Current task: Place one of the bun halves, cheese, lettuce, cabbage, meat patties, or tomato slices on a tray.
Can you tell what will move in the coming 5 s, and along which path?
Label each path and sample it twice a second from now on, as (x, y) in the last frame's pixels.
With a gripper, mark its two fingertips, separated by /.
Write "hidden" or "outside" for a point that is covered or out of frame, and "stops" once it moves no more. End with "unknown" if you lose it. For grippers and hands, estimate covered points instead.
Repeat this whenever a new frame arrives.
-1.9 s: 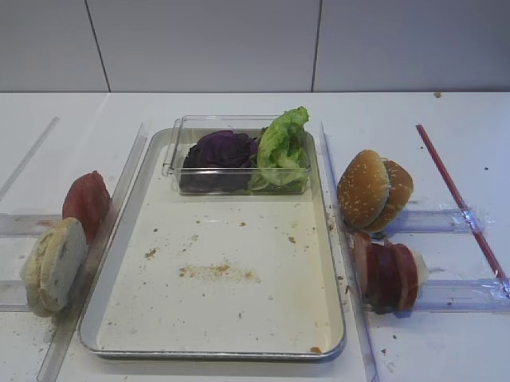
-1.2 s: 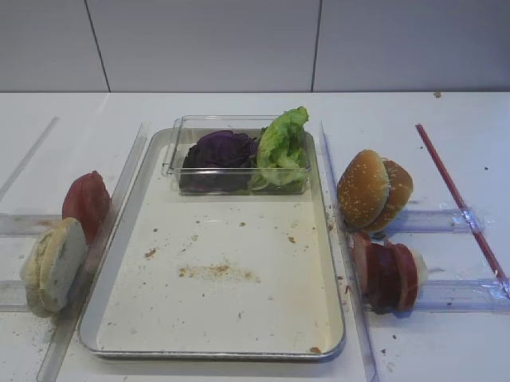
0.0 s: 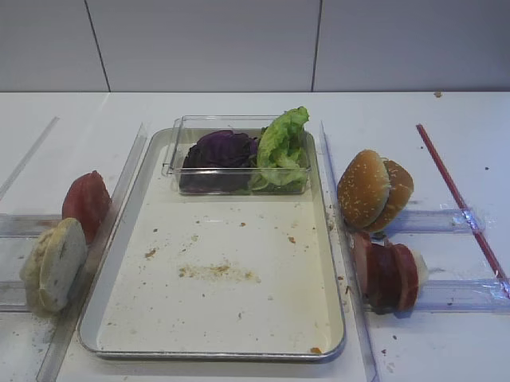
pale flat bun half: (63, 264) (63, 264) (63, 264) (63, 264) (64, 265) (64, 266) (64, 265) (68, 234) (91, 218) (143, 226) (195, 239)
robot's left gripper: outside outside (16, 240)/(52, 240) (45, 243)/(79, 244) (57, 260)/(90, 261) (62, 263)/(73, 264) (62, 262)/(67, 262) (69, 229)/(74, 229) (86, 211)/(90, 211) (148, 209)/(151, 208) (198, 230)/(200, 229)

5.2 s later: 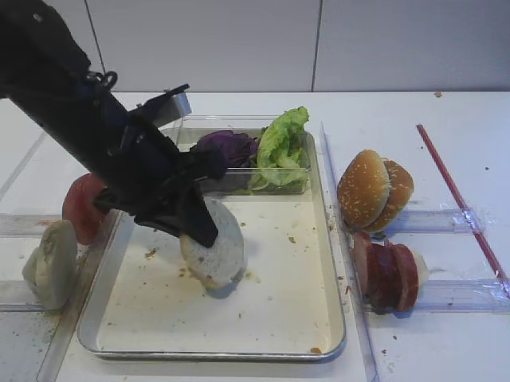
pale flat bun half: (212, 243) (216, 237) (218, 241) (224, 248) (227, 247) (229, 248) (232, 264) (233, 285) stops
robot's left gripper: (208, 239)/(210, 238) (214, 235)/(217, 235) (213, 240)/(217, 239) (215, 247)/(221, 245) (209, 251)/(228, 241) (203, 257)/(229, 242) (199, 259)/(234, 240) (198, 249)/(234, 229) (184, 210)/(223, 196) (161, 186)/(205, 181) (115, 149)/(158, 148)

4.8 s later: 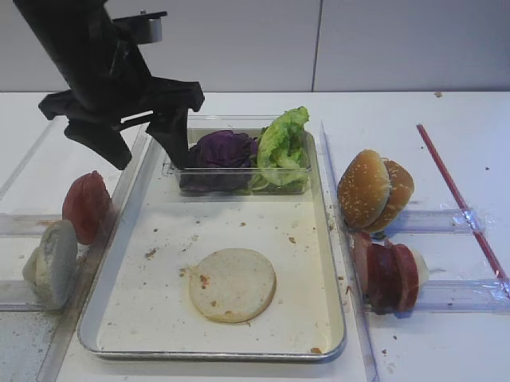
robot's left gripper: (136, 164)/(178, 164) (60, 121)/(104, 119) outside/(21, 148) outside outside outside stops

